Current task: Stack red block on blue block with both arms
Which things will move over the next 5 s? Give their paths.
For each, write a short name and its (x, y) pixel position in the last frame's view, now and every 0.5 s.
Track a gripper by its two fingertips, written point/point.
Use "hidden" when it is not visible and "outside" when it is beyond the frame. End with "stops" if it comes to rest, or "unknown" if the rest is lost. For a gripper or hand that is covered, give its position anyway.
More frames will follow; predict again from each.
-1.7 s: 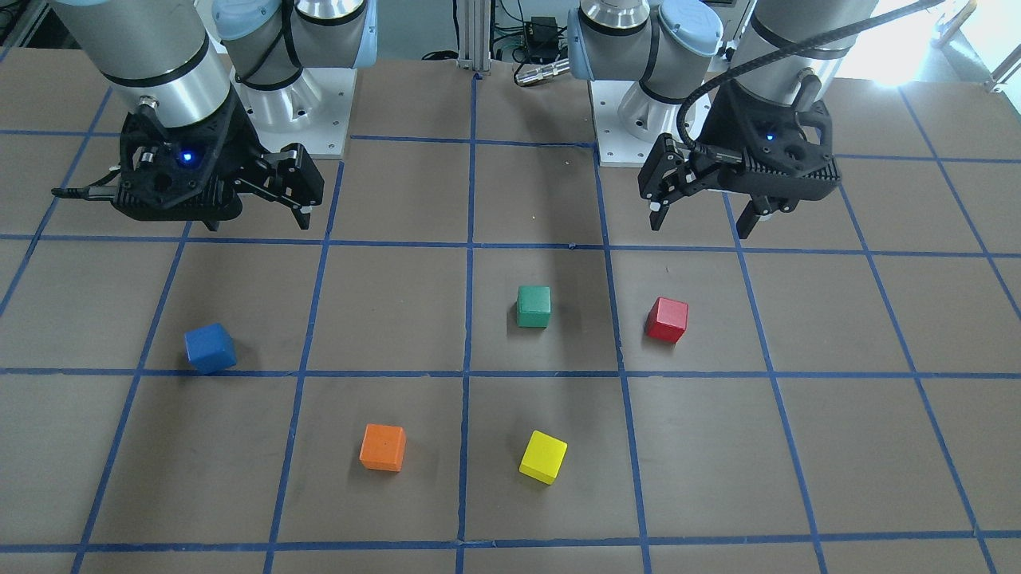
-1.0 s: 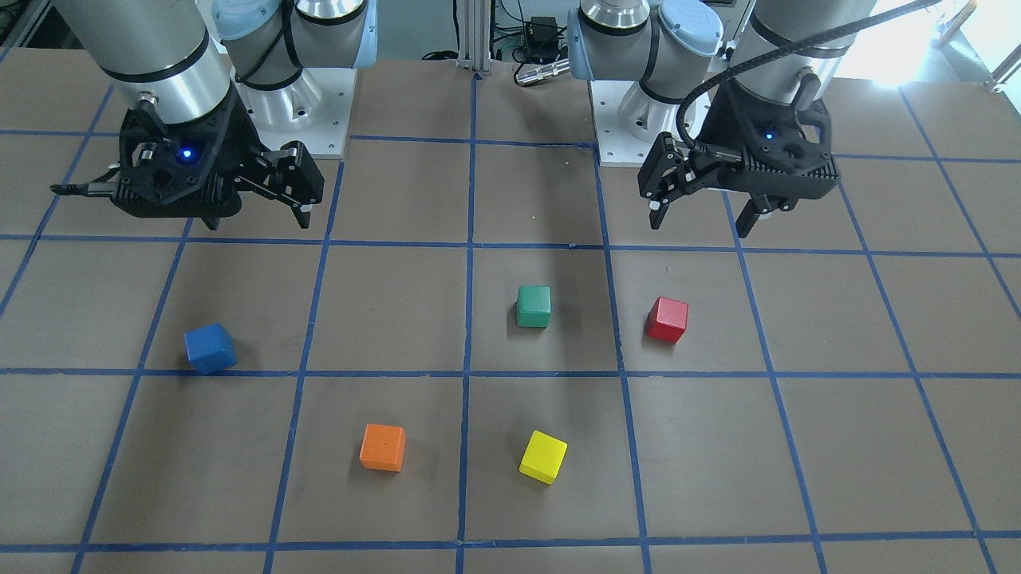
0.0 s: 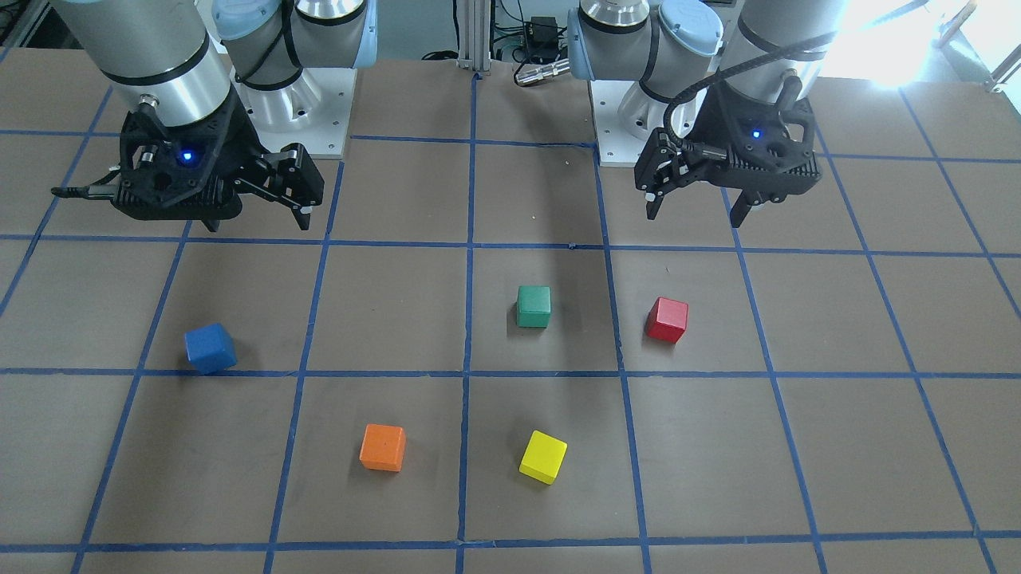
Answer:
red block: (667, 319) (667, 319) (667, 319) (667, 319) (667, 319) (667, 319) (646, 325) (619, 334) (591, 342) (523, 351) (471, 361)
robot's left gripper: (730, 222)/(654, 216) (740, 235)/(664, 224) (731, 267)/(666, 243) (711, 308)/(656, 284) (699, 315)/(647, 294) (695, 325)/(645, 308) (688, 327)/(654, 317) (691, 333)/(658, 329) (630, 339)/(594, 338) (535, 353)/(498, 352) (486, 364)/(451, 363)

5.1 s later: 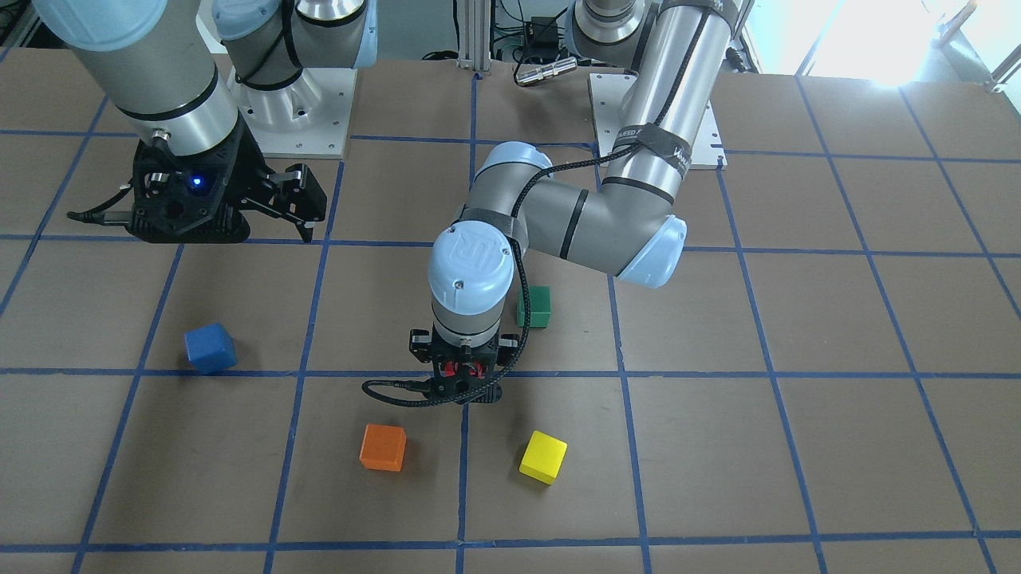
robot's left gripper: (484, 366)/(449, 365) (487, 372)/(453, 371) (488, 367)/(450, 365) (524, 340)/(459, 339) (648, 297)/(571, 297) (731, 200)/(648, 197) (735, 210)/(658, 208) (733, 202)/(657, 200) (733, 190)/(657, 187) (734, 198)/(658, 196) (736, 205)/(659, 202)
robot's right gripper: (306, 235)/(225, 235) (306, 236)/(226, 237) (307, 236)/(226, 237) (307, 236)/(226, 237) (307, 235)/(226, 235) (307, 234)/(227, 234) (309, 242)/(229, 240) (373, 278)/(296, 281) (437, 316)/(363, 320) (477, 357)/(408, 363) (488, 373)/(424, 375)

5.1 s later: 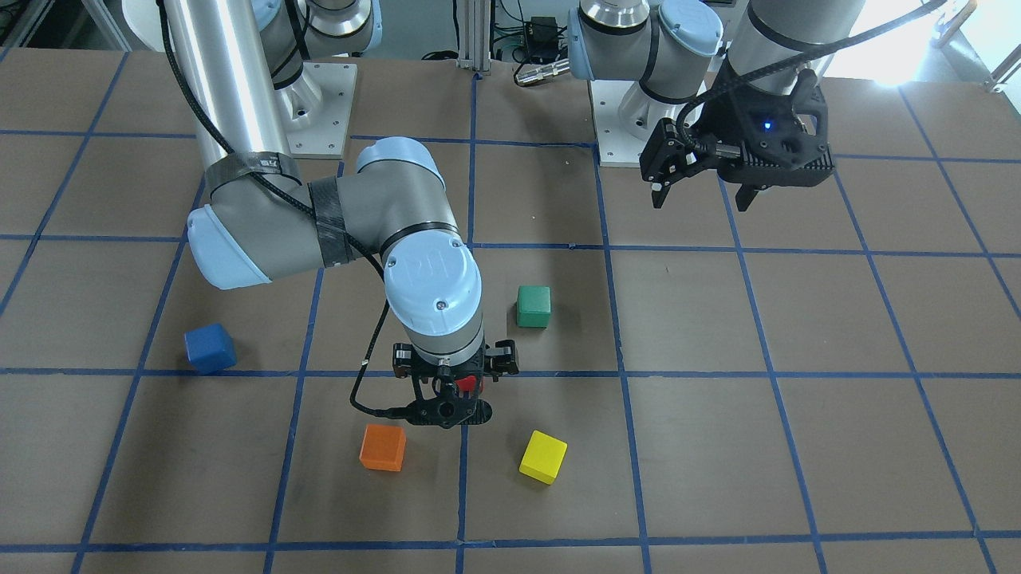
red block: (466, 368) (466, 368) (466, 368) (440, 363) (392, 354) (343, 345) (278, 329) (204, 310) (200, 318) (196, 326) (194, 332)
robot's right gripper: (491, 373)/(427, 374) (497, 362)/(437, 362) (497, 351)/(440, 351) (491, 354)/(450, 354) (478, 359)/(443, 359) (399, 344)/(361, 343) (292, 303)/(252, 306) (214, 287)/(175, 297) (203, 295)/(164, 306) (207, 309)/(169, 319) (209, 311)/(171, 321)

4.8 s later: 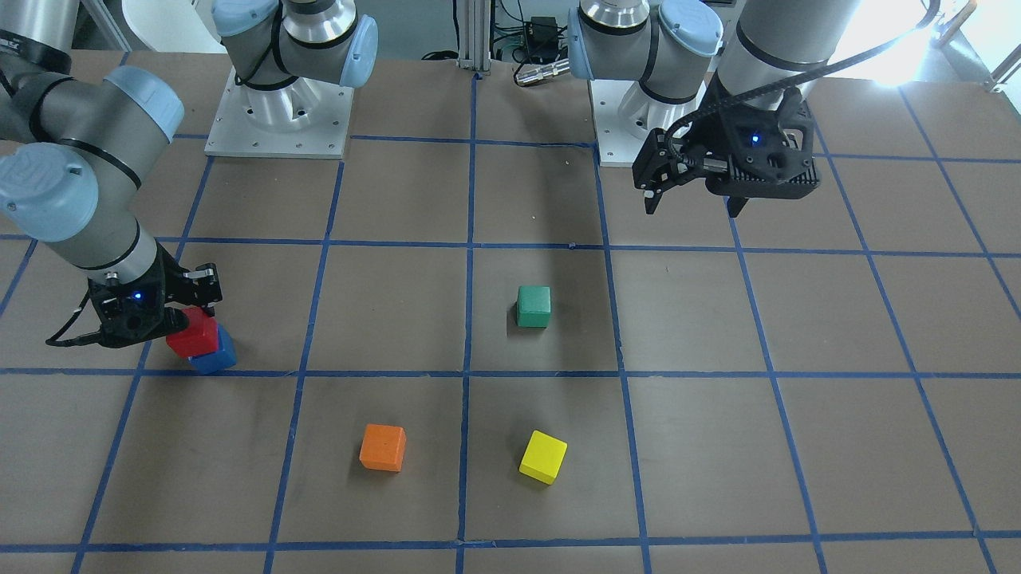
robot's left gripper: (727, 211)/(652, 209) (727, 212)/(652, 209) (727, 210)/(652, 208) (733, 195)/(655, 192) (731, 172)/(653, 170) (724, 172)/(648, 169) (713, 182)/(641, 179) (710, 159)/(638, 155) stops
robot's right gripper: (208, 311)/(170, 321) (213, 309)/(167, 321) (207, 306)/(139, 323) (179, 304)/(99, 314) (293, 246)/(214, 250) (309, 216)/(228, 217) (253, 201)/(168, 196) (256, 220)/(172, 215) (260, 232)/(177, 226) stops

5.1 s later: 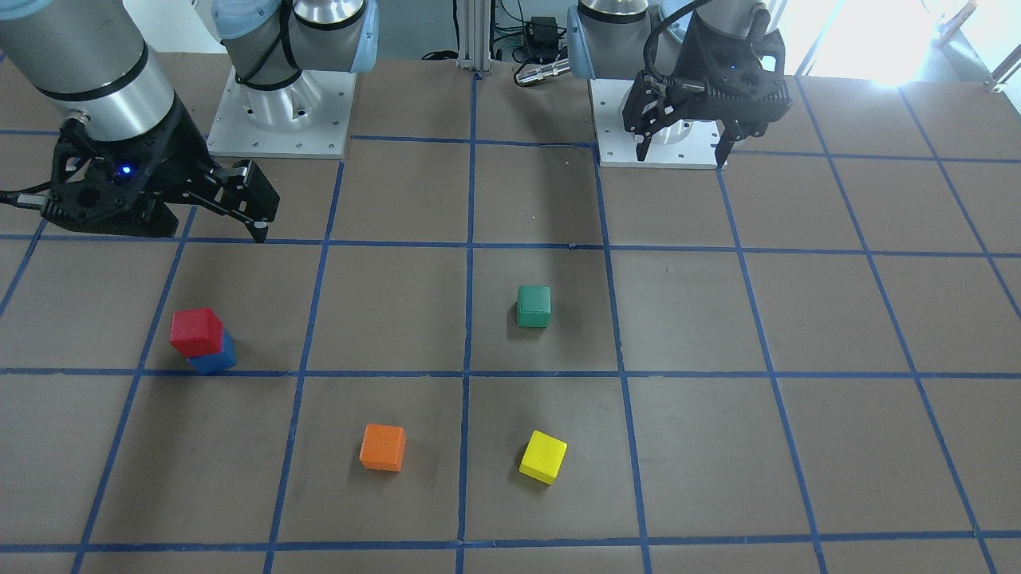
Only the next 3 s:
robot's left gripper: (715, 161)/(643, 158) (720, 153)/(647, 151) (722, 140)/(648, 139) (713, 148)/(643, 146) (719, 148)/(648, 147) (727, 160)/(654, 159) (731, 199)/(657, 198)
robot's right gripper: (260, 236)/(177, 230) (258, 232)/(174, 226) (253, 207)/(168, 200) (253, 190)/(167, 183) (269, 229)/(189, 223) stops

